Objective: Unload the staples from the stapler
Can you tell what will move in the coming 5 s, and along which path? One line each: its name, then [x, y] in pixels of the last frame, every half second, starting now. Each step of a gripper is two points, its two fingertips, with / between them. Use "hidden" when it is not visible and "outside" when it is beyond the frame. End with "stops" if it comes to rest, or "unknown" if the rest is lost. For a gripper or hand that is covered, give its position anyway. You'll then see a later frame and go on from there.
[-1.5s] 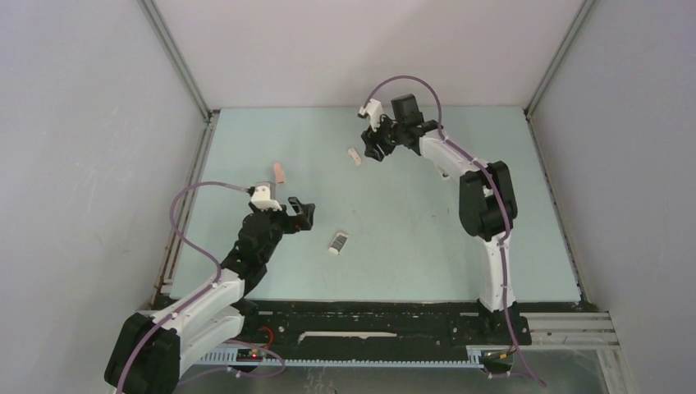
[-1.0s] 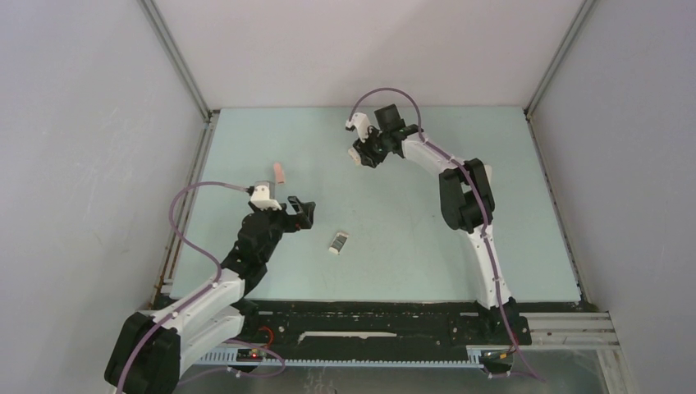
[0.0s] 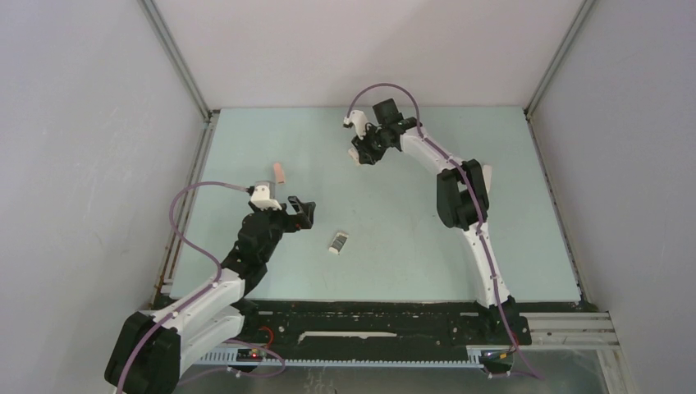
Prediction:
robot's left gripper: [286, 204]/[312, 202] [286, 204]/[313, 203] [286, 204]/[313, 203] [286, 205]/[313, 203] [303, 202]/[326, 199] [320, 159]/[335, 148] [333, 148]/[346, 131] [339, 154]/[351, 137] [347, 158]/[357, 143] [353, 160]/[357, 155] [352, 162]/[353, 160]
robot's right gripper: [362, 162]/[365, 157] [353, 150]/[362, 144] [357, 154]/[367, 153] [357, 152]/[365, 152] [360, 151]/[368, 151] [362, 151]/[369, 152] [367, 149]/[367, 149] [366, 144]/[366, 144] [366, 147]/[366, 147] [365, 149]/[365, 149] [367, 154]/[367, 154]

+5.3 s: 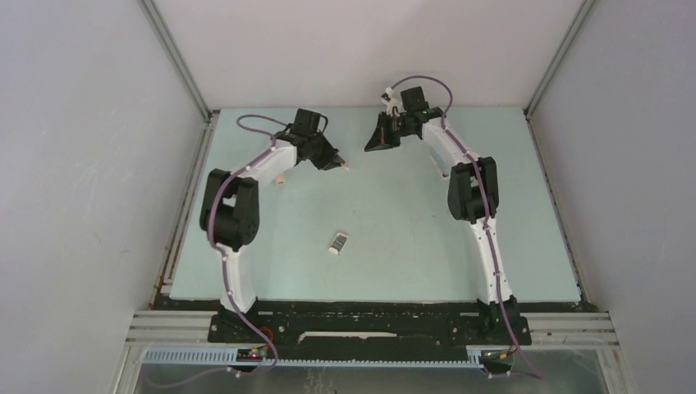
white staple box sleeve: [343, 163] hidden hidden hidden [371, 233] [371, 233] [371, 233] [371, 233] [371, 234] [374, 236] [378, 236]
robot's left gripper: [342, 164]/[344, 162] [337, 198]/[341, 197] [364, 226]/[367, 228] [363, 215]/[382, 232] [315, 217]/[343, 229] [300, 228]/[327, 230] [296, 235]/[321, 234] [299, 237]/[323, 236] [305, 239]/[329, 240] [311, 246]/[335, 249] [312, 239]/[336, 242]
robot's right gripper: [366, 150]/[366, 150] [370, 172]/[370, 172] [424, 179]/[424, 179] [415, 187]/[415, 187] [391, 217]/[393, 198] [380, 239]/[368, 220] [374, 243]/[362, 227] [375, 240]/[366, 229] [374, 238]/[370, 232] [382, 241]/[377, 232] [381, 238]/[376, 224]

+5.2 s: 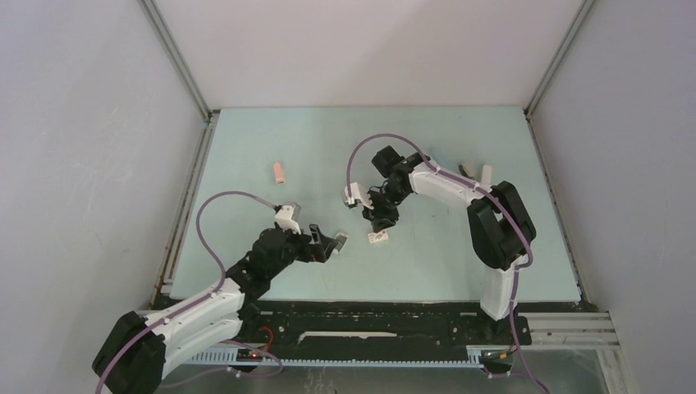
robot's left gripper: [312, 237]/[335, 240] [311, 236]/[335, 240] [311, 238]/[334, 241] [311, 237]/[335, 241] [311, 237]/[334, 241] [311, 237]/[334, 241] [313, 240]/[336, 245] [315, 247]/[340, 254] stops
robot's right gripper: [374, 232]/[373, 226] [374, 237]/[374, 235] [375, 235]/[374, 228] [386, 247]/[376, 228] [380, 241]/[371, 227] [379, 239]/[373, 231] [379, 238]/[375, 231] [384, 238]/[380, 230] stops

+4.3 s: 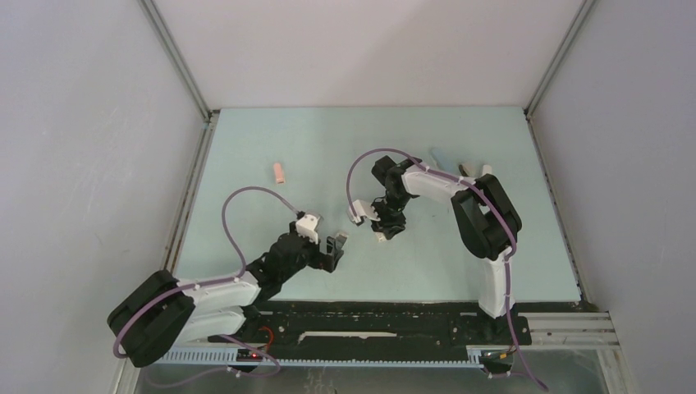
white staple box sleeve: [383, 234] [383, 234] [383, 234] [383, 234] [391, 245] [394, 248] stops
small tray of grey staples: [338, 242] [339, 243] [340, 244] [341, 245] [354, 258] stops
robot's left gripper: [318, 240]/[342, 250] [321, 243]/[340, 252] [331, 241]/[343, 247] [337, 245]/[344, 249] [352, 256]/[357, 261] [352, 252]/[361, 261] [332, 241]/[353, 260] [335, 234]/[356, 256] [337, 253]/[353, 272] [344, 255]/[357, 271] [352, 259]/[357, 266]
robot's right gripper: [389, 238]/[385, 230] [388, 238]/[384, 231] [388, 238]/[384, 231] [389, 239]/[385, 231] [397, 248]/[393, 241] [399, 253]/[394, 241] [403, 249]/[395, 228] stops

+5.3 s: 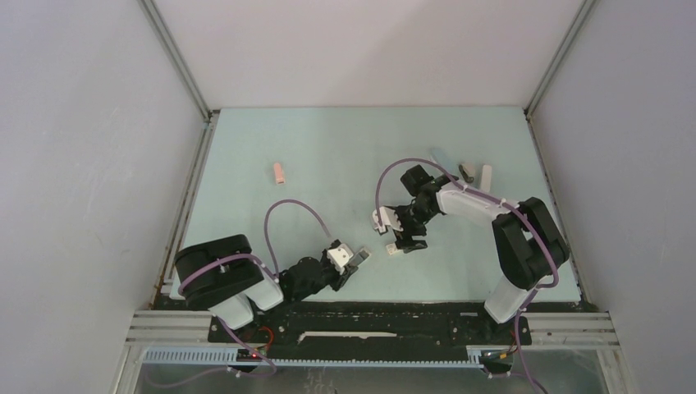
small tray of grey staples: [359, 257] [362, 258] [365, 260] [366, 261] [368, 261] [370, 260] [372, 258] stops
robot's left gripper: [352, 259]/[358, 266] [355, 260]/[361, 268] [359, 261]/[364, 269] [360, 262]/[365, 270] [361, 262]/[366, 270] [364, 261]/[369, 269] [369, 258]/[373, 266] stops
robot's right gripper: [404, 251]/[395, 230] [405, 255]/[396, 237] [402, 254]/[395, 240] [401, 254]/[395, 242] stops

